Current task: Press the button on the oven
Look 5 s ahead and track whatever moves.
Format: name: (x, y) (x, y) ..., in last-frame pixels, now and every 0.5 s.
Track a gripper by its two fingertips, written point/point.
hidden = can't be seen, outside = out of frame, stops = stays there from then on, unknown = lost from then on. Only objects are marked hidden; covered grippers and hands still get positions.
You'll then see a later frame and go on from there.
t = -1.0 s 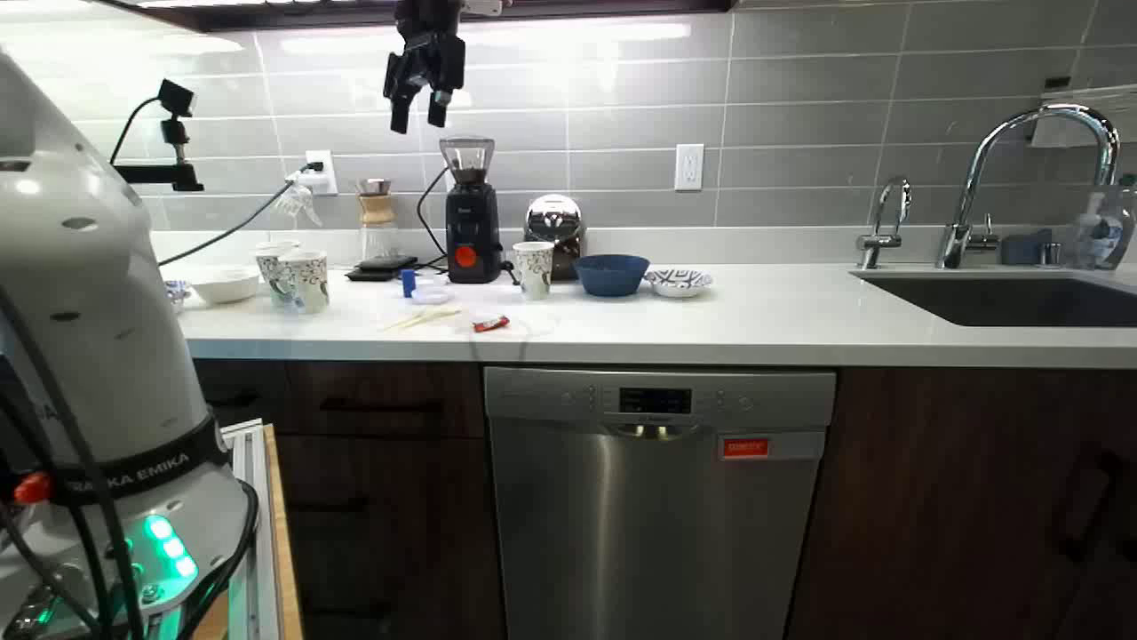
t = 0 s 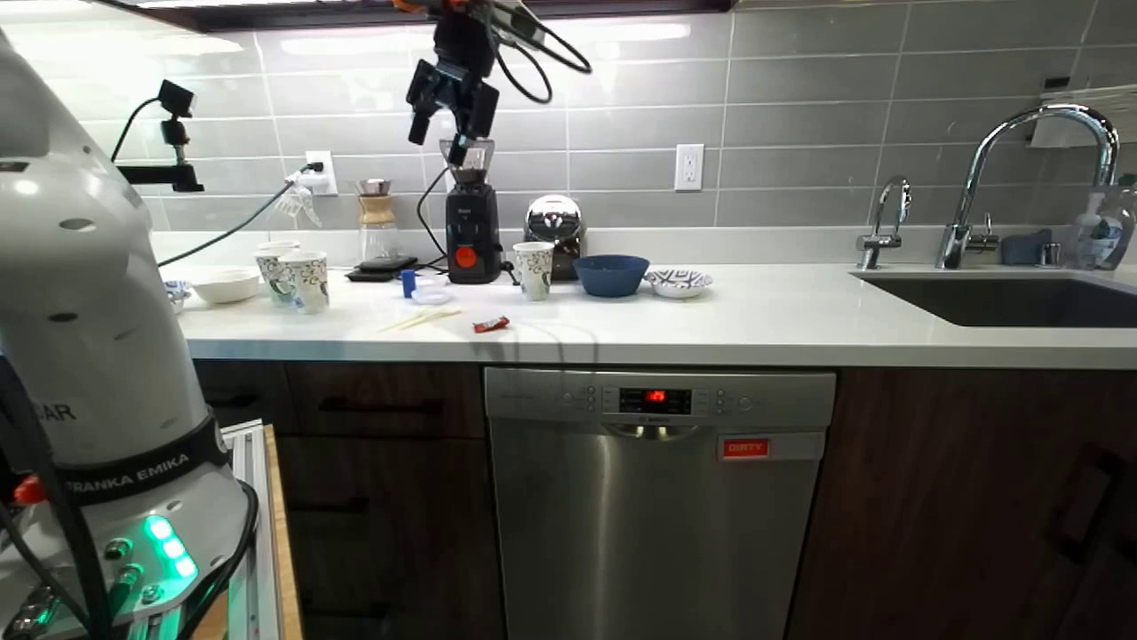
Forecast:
gripper: (455, 164)/(419, 146) (502, 229)/(468, 189) (555, 296)/(526, 248) (573, 370)/(552, 315) (577, 369)/(556, 314) (584, 398)/(570, 360) (592, 400)/(589, 392) (605, 401)/(604, 401) stops

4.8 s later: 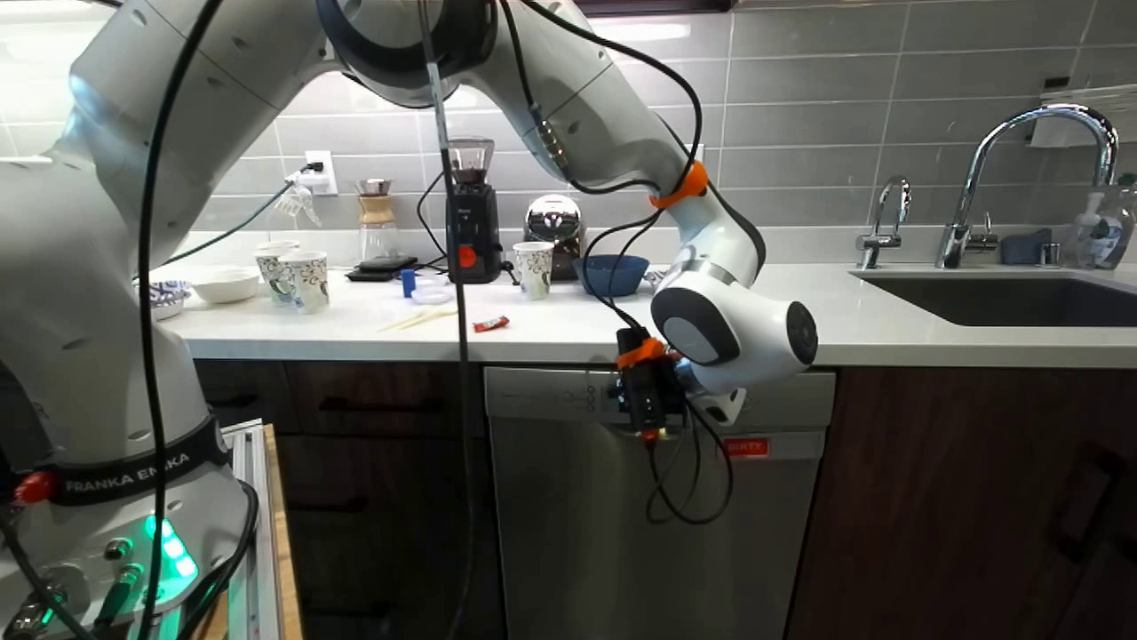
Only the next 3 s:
gripper: (611, 398)/(611, 397) (610, 398)/(610, 397) (614, 410)/(614, 410) (629, 408)/(629, 407) (610, 378)/(610, 378) (594, 363)/(581, 346) (593, 359)/(558, 322)

